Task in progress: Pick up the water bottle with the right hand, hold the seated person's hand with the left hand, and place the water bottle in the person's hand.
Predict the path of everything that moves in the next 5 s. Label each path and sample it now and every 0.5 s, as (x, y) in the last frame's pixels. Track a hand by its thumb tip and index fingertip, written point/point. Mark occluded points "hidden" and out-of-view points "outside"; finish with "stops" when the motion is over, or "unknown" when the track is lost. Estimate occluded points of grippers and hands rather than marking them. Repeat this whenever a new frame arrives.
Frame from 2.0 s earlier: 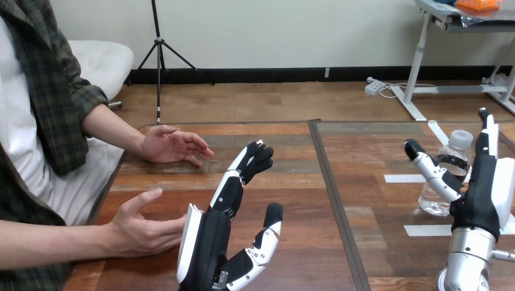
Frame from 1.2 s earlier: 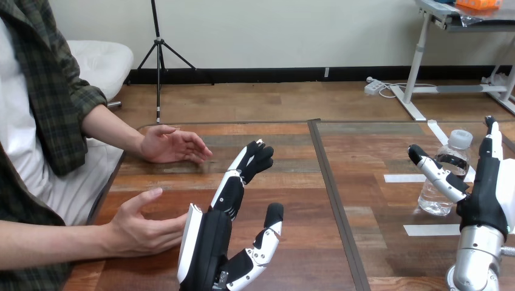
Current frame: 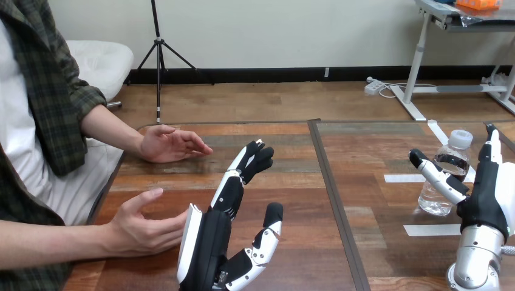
clear water bottle: (445, 175) (445, 175) (445, 175) (445, 175) (445, 175) (436, 179) (432, 181) (433, 181) (429, 176) (425, 171) (423, 169)
right robot hand: (414, 153)/(490, 126) (415, 154)/(490, 129) (412, 156)/(488, 132) (408, 153)/(484, 128) (407, 152)/(482, 126) (406, 155)/(479, 127) (405, 159)/(475, 129) (404, 167)/(468, 132) (403, 173)/(462, 136) (402, 175)/(457, 138) (399, 176)/(452, 139)
human hand on the right: (173, 129)/(205, 149) (177, 128)/(207, 148) (187, 121)/(215, 144) (172, 133)/(204, 151) (171, 134)/(202, 152) (171, 134)/(201, 153) (171, 135)/(199, 153) stops

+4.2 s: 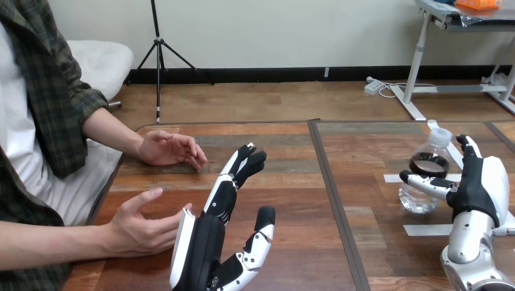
clear water bottle: (426, 173) (424, 170) (423, 169) (423, 169) (423, 169) (419, 170) (414, 171) (410, 171) (407, 171) (404, 171) (403, 171)
left robot hand: (266, 209)/(252, 145) (265, 209)/(251, 145) (265, 209)/(250, 145) (265, 209)/(249, 145) (265, 209)/(249, 145) (264, 210)/(250, 146) (264, 210)/(251, 148) (263, 211)/(251, 150) (262, 211)/(251, 151) (262, 212)/(251, 152) (262, 216)/(253, 157)
right robot hand: (403, 174)/(460, 137) (401, 176)/(455, 139) (398, 176)/(451, 139) (395, 175)/(448, 138) (394, 169)/(453, 137) (394, 165)/(454, 136) (394, 161)/(455, 134) (393, 158)/(456, 133) (391, 156)/(453, 133) (389, 154)/(450, 133) (387, 154)/(446, 133)

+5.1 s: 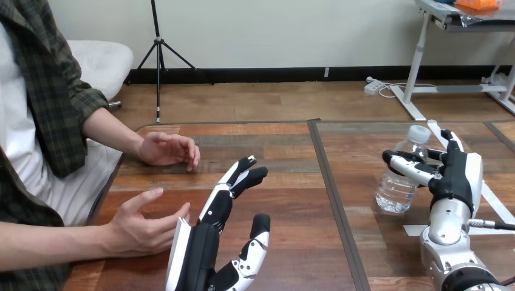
clear water bottle: (402, 171) (401, 168) (401, 166) (399, 166) (395, 167) (389, 169) stops
right robot hand: (386, 154)/(445, 133) (378, 162)/(435, 134) (374, 168)/(426, 139) (371, 174)/(419, 147) (369, 177)/(414, 153) (368, 178)/(408, 156) stops

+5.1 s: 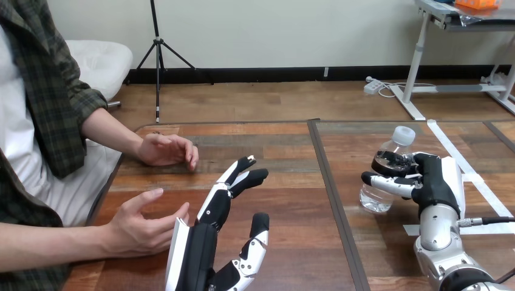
clear water bottle: (387, 170) (387, 168) (387, 165) (387, 160) (387, 153) (387, 146) (386, 137) (379, 132) (370, 132) (363, 135) (355, 138)
left robot hand: (261, 215)/(253, 158) (259, 214)/(249, 156) (259, 214)/(249, 156) (260, 215)/(250, 157) (259, 214)/(250, 157) (258, 214)/(250, 158) (257, 214)/(249, 158) (249, 215)/(237, 155) (223, 212)/(205, 147) (193, 223)/(175, 152) (162, 234)/(146, 157)
right robot hand: (365, 176)/(407, 157) (364, 173)/(406, 154) (364, 170)/(406, 150) (363, 166)/(405, 145) (363, 158)/(406, 136) (362, 151)/(407, 128) (361, 144)/(407, 119) (353, 140)/(401, 113) (343, 143)/(393, 111) (337, 147)/(386, 114) (330, 150)/(380, 116)

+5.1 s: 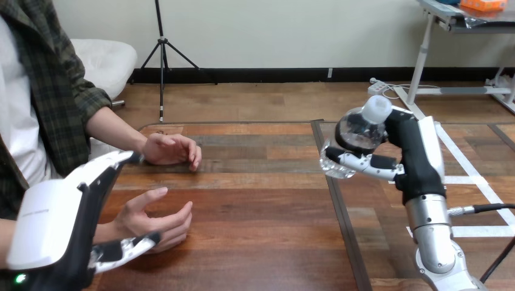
clear water bottle: (354, 138) (348, 141) (343, 145) stops
left robot hand: (156, 236)/(140, 158) (138, 258)/(126, 180) (121, 279)/(113, 202) (124, 283)/(118, 207) (128, 280)/(125, 203) (131, 272)/(131, 194) (132, 265)/(134, 189) (133, 260)/(132, 186) (133, 256)/(130, 186) (133, 254)/(129, 190) (131, 255)/(130, 198)
right robot hand: (329, 151)/(378, 117) (324, 155)/(372, 119) (319, 158)/(366, 121) stops
human hand on the left: (166, 190)/(191, 203) (166, 190)/(191, 203) (166, 190)/(191, 203) (167, 189)/(191, 202) (171, 191)/(193, 202) (177, 193)/(196, 203) (180, 192)/(199, 202) (182, 190)/(199, 200) (184, 189)/(200, 198) (187, 191)/(202, 198) (191, 194)/(206, 200)

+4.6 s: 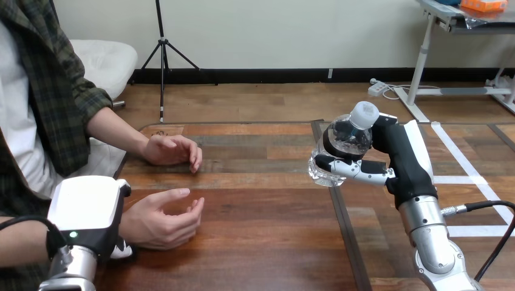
left robot hand: (133, 253)/(129, 191) (131, 256)/(130, 200) (129, 259)/(131, 209) (129, 259)/(132, 213) (130, 259)/(134, 212) (131, 258)/(135, 212) (134, 256)/(135, 209) stops
human hand on the left: (188, 191)/(203, 199) (192, 194)/(206, 201) (196, 197)/(210, 203) (196, 196)/(211, 202) (200, 196)/(214, 202) (203, 197)/(216, 202) (205, 195)/(217, 199) (203, 190)/(216, 193) stops

